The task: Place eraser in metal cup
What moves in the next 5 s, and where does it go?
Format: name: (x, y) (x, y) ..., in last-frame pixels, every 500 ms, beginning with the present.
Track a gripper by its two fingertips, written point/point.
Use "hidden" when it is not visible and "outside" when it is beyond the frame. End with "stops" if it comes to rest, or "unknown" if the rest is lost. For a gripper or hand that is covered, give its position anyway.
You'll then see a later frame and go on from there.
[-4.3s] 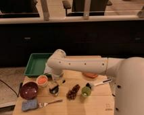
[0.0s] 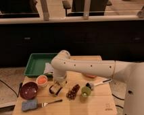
wooden eraser with black felt: (58, 86) (58, 85) (58, 85) (56, 86) (54, 87) (53, 88) stops
robot's right gripper: (58, 87)/(57, 86) (58, 86)/(57, 85) (57, 85)/(56, 85) (55, 86)/(54, 86) (53, 88)/(52, 88) (56, 90)/(47, 87) (59, 91)/(43, 86) (59, 91)/(43, 86) (60, 91)/(44, 86) stops

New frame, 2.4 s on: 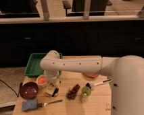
robot's right gripper: (55, 90)/(48, 87) (59, 91)/(43, 86) (59, 91)/(43, 86) (59, 91)/(43, 86) stops

